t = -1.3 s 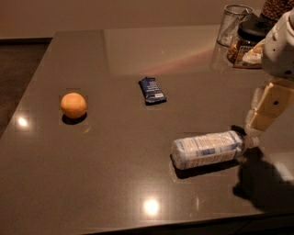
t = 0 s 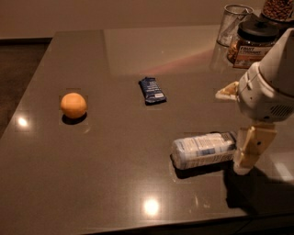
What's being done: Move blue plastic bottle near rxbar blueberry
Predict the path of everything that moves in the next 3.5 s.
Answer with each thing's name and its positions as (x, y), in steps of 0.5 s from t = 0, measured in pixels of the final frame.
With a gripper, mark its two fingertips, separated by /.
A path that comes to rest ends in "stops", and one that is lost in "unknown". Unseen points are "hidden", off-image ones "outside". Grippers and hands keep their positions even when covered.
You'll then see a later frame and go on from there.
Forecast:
plastic bottle with blue and white label: (211, 150) (211, 148) (210, 147) (207, 141) (196, 122) (187, 105) (181, 97) (180, 98)
robot gripper: (240, 171)/(216, 95) (231, 166)/(211, 110) (221, 162)/(206, 124) (211, 152)/(199, 128) (201, 132)/(189, 110) (191, 114)/(180, 94) (184, 107)/(176, 88) (184, 110)/(175, 85)

